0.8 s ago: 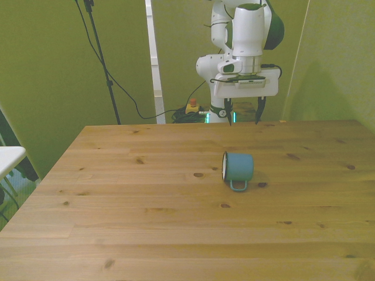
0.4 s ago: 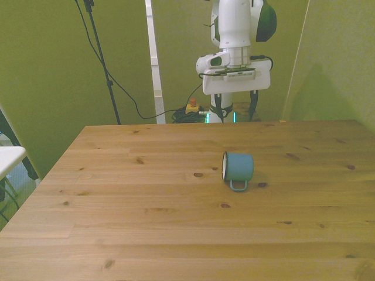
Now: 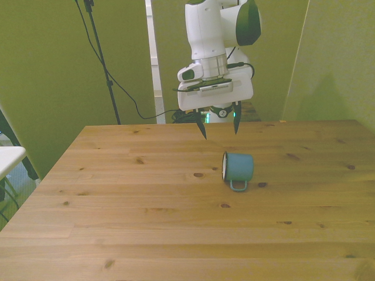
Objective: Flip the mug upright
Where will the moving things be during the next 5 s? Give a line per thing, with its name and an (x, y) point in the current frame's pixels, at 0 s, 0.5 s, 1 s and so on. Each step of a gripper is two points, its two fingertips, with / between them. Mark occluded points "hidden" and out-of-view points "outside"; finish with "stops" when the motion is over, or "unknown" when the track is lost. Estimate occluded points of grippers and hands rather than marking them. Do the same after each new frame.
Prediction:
teal enamel mug: (238, 169) (238, 169) (238, 169) (238, 169) (238, 169) (238, 169) (241, 170) (242, 170) (247, 169) (244, 167) (239, 158)
gripper: (212, 127)/(238, 123) (212, 144)/(238, 136) (218, 158)/(243, 145) (228, 164)/(250, 148) (233, 166)/(253, 148) (241, 166)/(260, 147) (244, 165)/(263, 144) (244, 165)/(262, 145) (248, 162)/(260, 149) (250, 158)/(254, 153) (249, 151)/(249, 151)

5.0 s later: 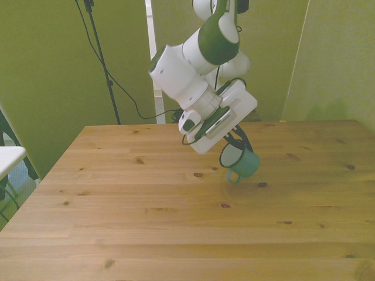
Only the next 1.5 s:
teal enamel mug: (239, 160) (236, 140) (227, 143) (224, 154)
gripper: (250, 153)/(250, 153) (248, 136)/(248, 136) (242, 139)/(242, 139) (239, 155)/(239, 155)

